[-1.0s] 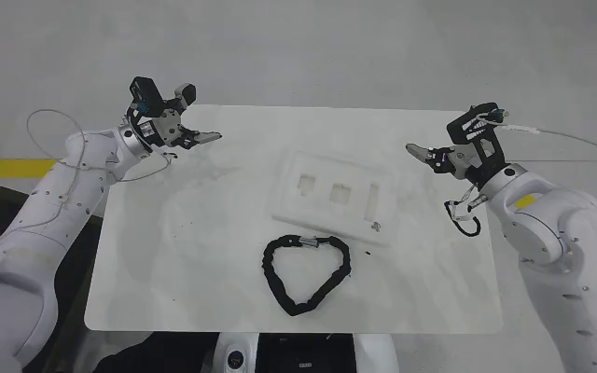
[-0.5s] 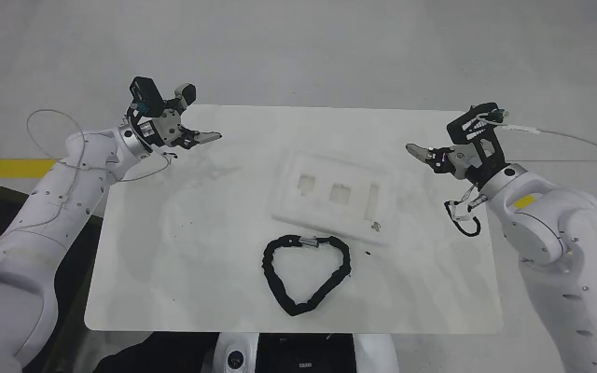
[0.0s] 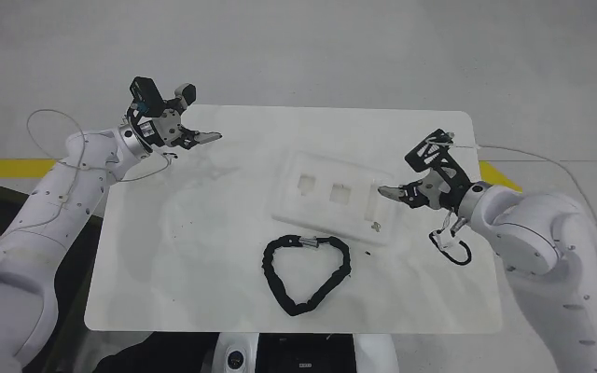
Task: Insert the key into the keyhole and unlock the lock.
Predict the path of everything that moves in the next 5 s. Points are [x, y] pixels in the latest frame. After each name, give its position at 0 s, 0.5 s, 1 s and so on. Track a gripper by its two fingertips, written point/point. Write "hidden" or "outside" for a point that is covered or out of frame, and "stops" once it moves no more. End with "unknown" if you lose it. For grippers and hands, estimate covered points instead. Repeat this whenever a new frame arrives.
small metal key: [376, 227] [376, 227] [376, 227] [376, 227] [376, 227] [376, 227] [376, 227] [376, 227] [371, 228] [383, 220] [386, 216]
robot's right gripper: [376, 194]/[422, 152] [366, 230]/[408, 190] [351, 245]/[394, 216] [351, 245]/[394, 216] [349, 245]/[392, 222] [349, 242]/[390, 227] [356, 235]/[383, 226] [363, 229]/[377, 225] [371, 226]/[371, 226] [383, 218]/[383, 217] [400, 211]/[401, 211]

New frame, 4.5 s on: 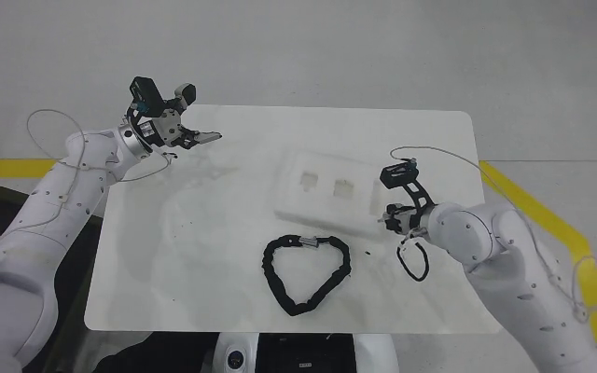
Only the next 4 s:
small metal key: [383, 220] [386, 216] [389, 213] stops
robot's left gripper: [192, 86]/[220, 137] [192, 86]/[220, 137] [192, 86]/[220, 137] [192, 86]/[220, 137] [242, 121]/[254, 179] [282, 179]/[273, 245] [299, 218]/[276, 280] [299, 210]/[280, 271] [300, 212]/[281, 273]
robot's right gripper: [383, 218]/[383, 217] [400, 211]/[401, 211] [384, 207]/[385, 206] [395, 208]/[396, 208] stops

